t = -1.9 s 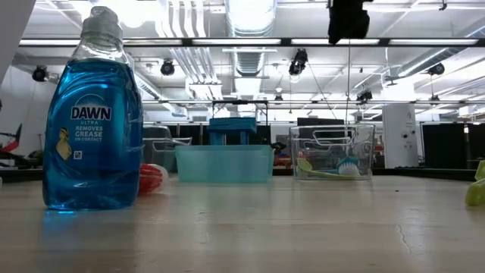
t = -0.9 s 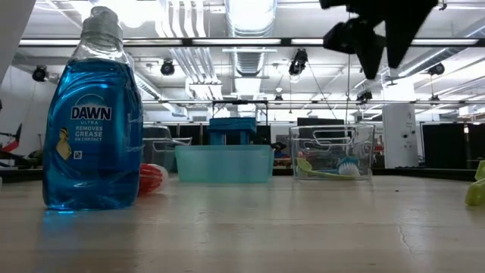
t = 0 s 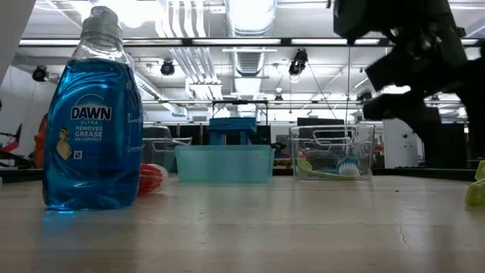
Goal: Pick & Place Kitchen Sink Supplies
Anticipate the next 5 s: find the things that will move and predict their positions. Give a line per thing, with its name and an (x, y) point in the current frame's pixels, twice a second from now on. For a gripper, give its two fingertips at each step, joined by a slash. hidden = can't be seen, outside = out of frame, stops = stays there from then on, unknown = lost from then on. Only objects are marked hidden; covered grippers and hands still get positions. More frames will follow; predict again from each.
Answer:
green dish brush: (478, 189) (479, 191) (480, 193) (444, 154) (382, 101) (314, 62) (297, 62) (302, 73) (311, 86) (319, 99) (323, 117)
robot's right gripper: outside/(446, 161) outside/(479, 179) outside (483, 175)/(478, 175) (392, 106)/(389, 107) (306, 62)/(306, 63) (287, 59)/(288, 60) (292, 73)/(294, 74) (298, 82)/(300, 83) (309, 100)/(310, 100) (309, 117)/(310, 117)

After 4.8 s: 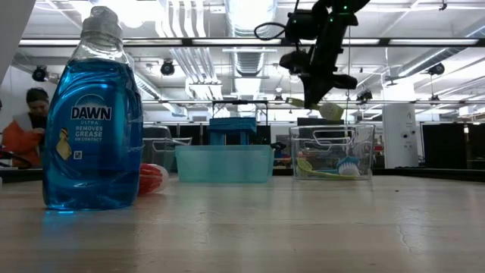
green dish brush: (318, 108) (331, 135) (333, 145) (333, 147) (329, 153) (318, 168) stops
robot's left gripper: outside outside outside outside outside outside outside outside (101, 23)/(90, 6) (124, 86)/(109, 82) (136, 126)/(118, 126)
robot's right gripper: (307, 109)/(308, 109) (320, 135)/(322, 136) (324, 149)/(326, 150) (322, 151)/(325, 152) (322, 151)/(324, 152) (313, 143)/(323, 147) (294, 97)/(304, 104) (268, 50)/(274, 59) (260, 38)/(264, 46) (260, 30)/(265, 40) (270, 6)/(273, 15)

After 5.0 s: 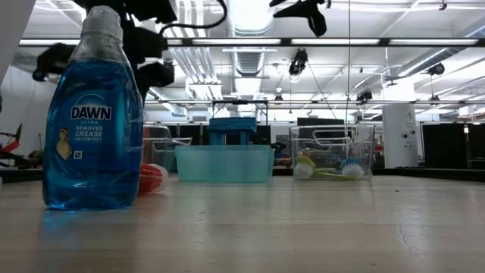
red dish brush: (121, 180) (121, 180) (121, 180) (126, 176) (147, 141) (173, 47) (147, 1) (129, 0) hidden hidden hidden
robot's left gripper: (135, 124)/(116, 124) (137, 153)/(118, 155) (132, 177)/(111, 180) (118, 183)/(113, 184) (130, 153)/(126, 154) (152, 73)/(150, 72) outside outside outside outside outside
robot's right gripper: (269, 7)/(272, 16) (271, 2)/(274, 11) (271, 3)/(273, 10) (271, 3)/(273, 10) (272, 0)/(274, 6) outside outside outside outside outside outside

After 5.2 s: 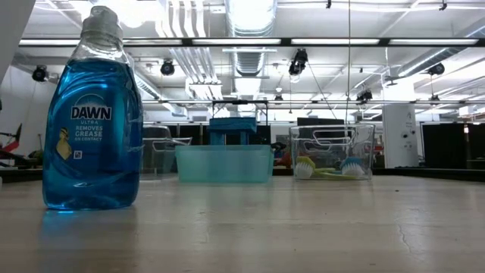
red dish brush: hidden hidden (140, 0) (160, 1) (201, 12) (256, 28) (296, 54) (304, 94) (310, 113) (314, 119) (317, 121)
robot's right gripper: outside outside outside outside outside outside (290, 11)/(296, 20) (292, 54)/(299, 62) (301, 80)/(308, 87) (304, 88)/(312, 95) (311, 98)/(318, 104)

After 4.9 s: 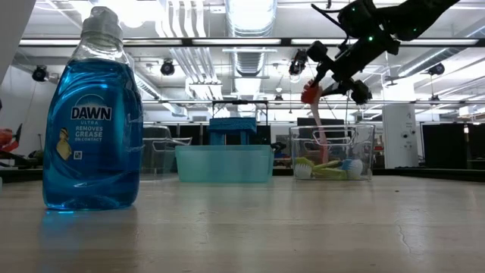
red dish brush: (317, 121) (319, 121) (321, 121) (323, 120) (325, 120) stops
robot's right gripper: (309, 96)/(317, 103) (310, 98)/(317, 104) (309, 90)/(323, 102) (302, 60)/(317, 73) (302, 4)/(315, 19) outside outside outside outside outside outside

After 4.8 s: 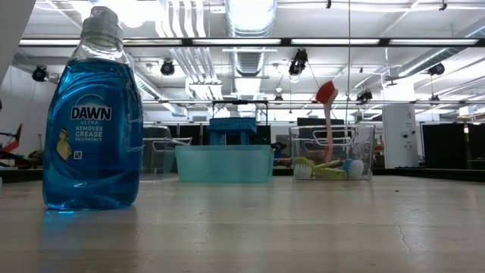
blue Dawn dish soap bottle: (93, 121) (93, 121) (93, 121) (93, 121) (93, 121) (93, 121) (92, 115) (90, 109) (89, 102) (98, 107) (107, 111)
robot's left gripper: outside outside outside outside (128, 31)/outside (117, 43)/(93, 7) (116, 45)/(95, 13) (107, 35)/(95, 18) (102, 14)/outside outside outside

